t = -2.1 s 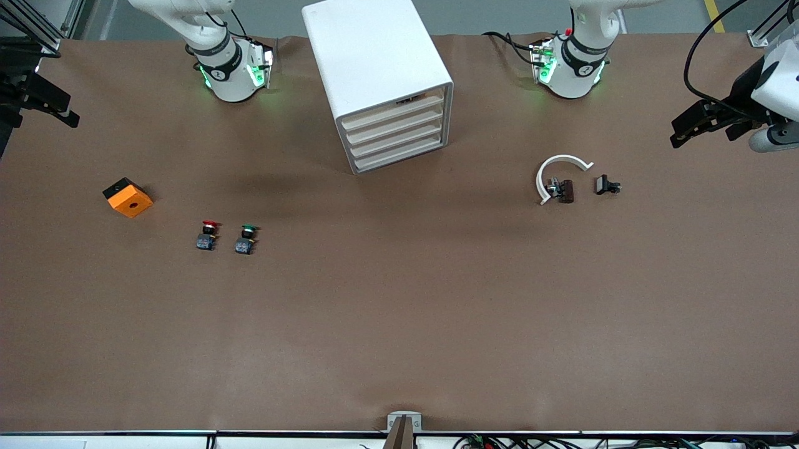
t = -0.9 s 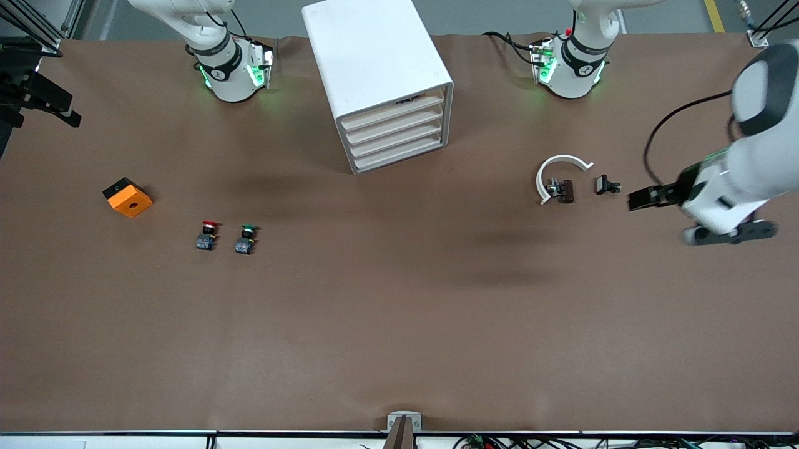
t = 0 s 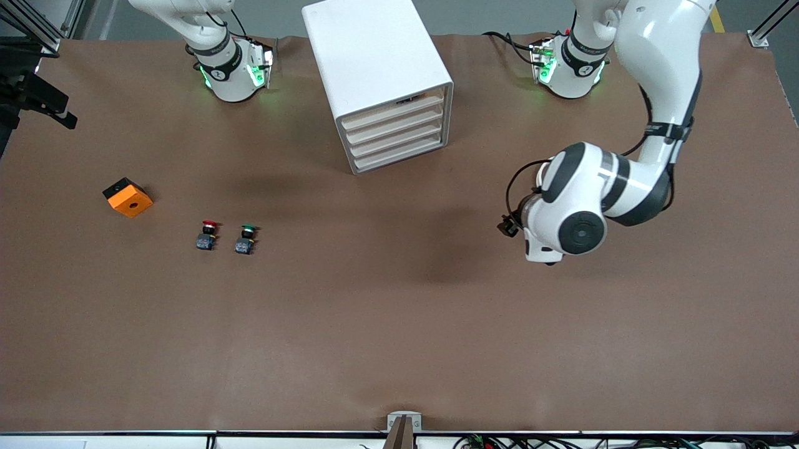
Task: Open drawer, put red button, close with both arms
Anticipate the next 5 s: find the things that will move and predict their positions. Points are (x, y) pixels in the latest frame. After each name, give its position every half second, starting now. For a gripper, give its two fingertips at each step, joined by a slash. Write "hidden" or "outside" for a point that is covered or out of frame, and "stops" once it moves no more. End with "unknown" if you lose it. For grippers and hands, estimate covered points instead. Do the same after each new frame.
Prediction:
red push button: (207, 236) (207, 236) (207, 236) (207, 236) (207, 236) (207, 236) (207, 236) (207, 236) (207, 235) (213, 228) (265, 194)
white cabinet drawer: (382, 86) (382, 86) (382, 86) (382, 86) (382, 86) (382, 86) (382, 86) (382, 87) (385, 94) (395, 121) (400, 135)
robot's left gripper: (506, 218)/(533, 192) (474, 202)/(490, 172) (452, 186)/(463, 154) (437, 173)/(441, 141) (420, 167)/(420, 138) (408, 157)/(406, 136) (399, 146)/(397, 127) (391, 131)/(389, 122) (391, 128)/(391, 125) (402, 156)/(401, 153) (408, 180)/(406, 171)
robot's right gripper: (20, 125)/(74, 125) (41, 150)/(90, 151) (90, 182)/(132, 187) (137, 201)/(172, 208) (159, 219)/(191, 225) (179, 240)/(209, 246) (187, 240)/(216, 246) (199, 239)/(215, 242) (201, 239)/(213, 241) (204, 232)/(216, 237) (259, 195)/(270, 205)

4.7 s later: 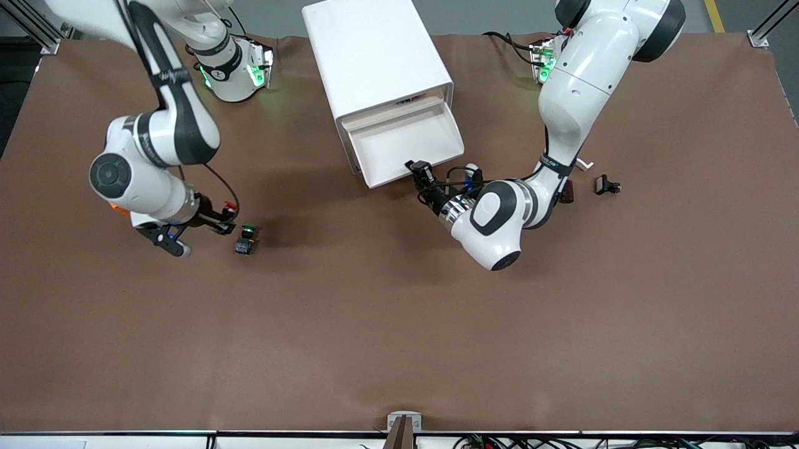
red push button: (226, 216) (290, 181) (346, 152) (380, 148) (410, 146) (428, 145) (431, 144) (433, 142) stops
robot's left gripper: (407, 165)/(406, 162) (411, 189)/(407, 172) (433, 224)/(429, 192) (475, 248)/(488, 208) (507, 251)/(532, 220) (490, 251)/(522, 232) (455, 230)/(488, 218) (439, 223)/(472, 213) (435, 207)/(468, 199) (434, 191)/(466, 183) (427, 182)/(459, 173)
robot's right gripper: (219, 220)/(231, 227) (282, 181)/(292, 193) (340, 150)/(348, 164) (386, 148)/(391, 162) (410, 143)/(413, 157) (427, 139)/(429, 152) (430, 137)/(432, 150) (430, 131)/(436, 157) (415, 123)/(437, 149) (387, 142)/(420, 157) (338, 178)/(377, 183)

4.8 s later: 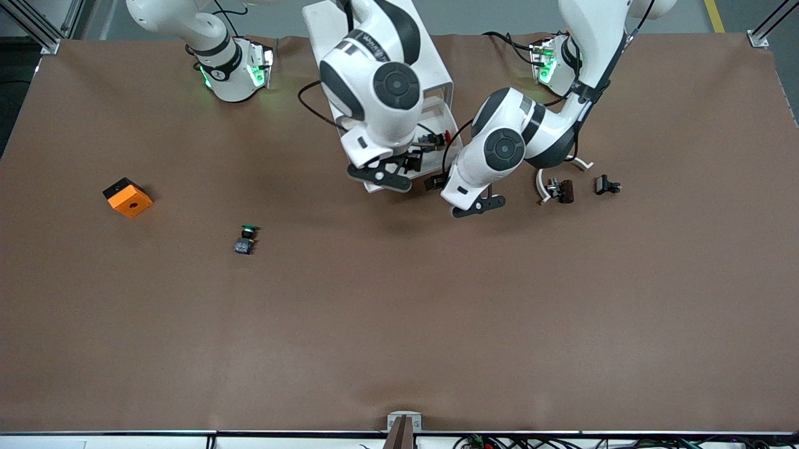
white cabinet drawer: (401, 137) (396, 124) (391, 112) (386, 99) (382, 87) stops
robot's left gripper: (432, 186)/(464, 178) (423, 178)/(455, 169) (412, 166)/(444, 158) (400, 148)/(431, 140) (398, 140)/(429, 132) (395, 143)/(426, 131) (457, 211)/(490, 194) (563, 257)/(598, 236) (667, 235)/(711, 218) (689, 178)/(741, 166) (703, 142)/(756, 135)
robot's right gripper: (366, 160)/(403, 170) (302, 195)/(344, 196) (218, 223)/(262, 217) (129, 217)/(175, 212) (86, 198)/(136, 195) (59, 195)/(110, 194) (70, 194)/(121, 193) (45, 164)/(99, 164) (34, 157)/(89, 158) (30, 130)/(85, 131) (25, 120)/(80, 121)

